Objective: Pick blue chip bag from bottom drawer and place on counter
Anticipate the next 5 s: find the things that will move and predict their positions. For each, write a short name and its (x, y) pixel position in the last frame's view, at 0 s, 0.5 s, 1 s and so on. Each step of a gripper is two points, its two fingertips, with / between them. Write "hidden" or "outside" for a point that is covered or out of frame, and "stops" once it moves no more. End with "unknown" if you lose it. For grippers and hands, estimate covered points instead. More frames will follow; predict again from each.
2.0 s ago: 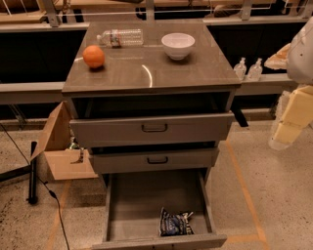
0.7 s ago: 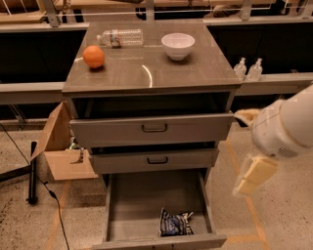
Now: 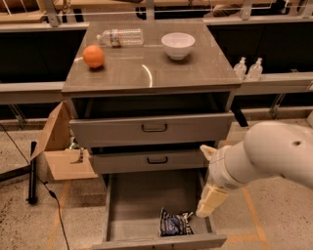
white robot gripper with yellow fingers: (201, 146)/(200, 215) (203, 142)/(200, 209) (203, 155)/(196, 219) (201, 175)/(191, 236) (194, 187)/(185, 245) (189, 195)/(183, 248) (187, 201)/(184, 248) (189, 198)/(185, 248) (191, 192)/(189, 242) (193, 188)/(190, 236) (194, 186)/(190, 232)

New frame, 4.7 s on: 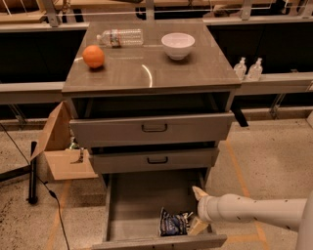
blue chip bag: (176, 224) (176, 224) (176, 224) (176, 224) (176, 224) (175, 224) (174, 224) (172, 224) (171, 221) (170, 216) (171, 213)
white robot gripper with yellow fingers: (193, 187)/(190, 235) (194, 186)/(190, 231) (193, 186)/(189, 229) (191, 188)/(188, 228) (189, 190)/(187, 229) (186, 194)/(184, 232) (184, 197)/(181, 234) (180, 201)/(178, 234) (178, 203)/(176, 228) (176, 204)/(174, 220) (176, 202)/(174, 216)

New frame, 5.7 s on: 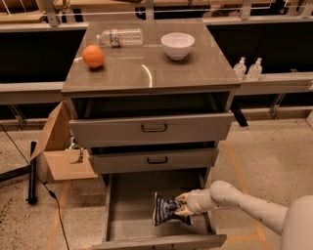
blue chip bag: (171, 210) (173, 205) (175, 200) (177, 196) (175, 187) (171, 170) (167, 154) (165, 140) (163, 123) (157, 104) (146, 90)
white robot gripper with yellow fingers: (176, 199)/(175, 213) (177, 193)/(177, 208) (179, 187)/(179, 203) (180, 183)/(181, 199) (180, 173)/(180, 190) (179, 155)/(178, 175) (178, 140)/(176, 161) (176, 126)/(174, 149) (173, 106)/(171, 129) (166, 86)/(166, 109) (154, 72)/(155, 93)

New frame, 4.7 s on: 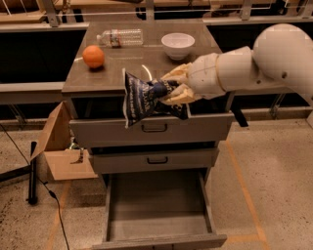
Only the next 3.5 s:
blue chip bag: (153, 98) (143, 87) (135, 76) (129, 69) (128, 65) (128, 61) (128, 58) (128, 58)
white robot gripper with yellow fingers: (161, 79)/(162, 102) (150, 68)/(151, 89) (141, 58)/(143, 79) (135, 51)/(136, 71) (134, 48)/(135, 67) (136, 43)/(137, 68) (142, 33)/(144, 81) (162, 25)/(158, 82)

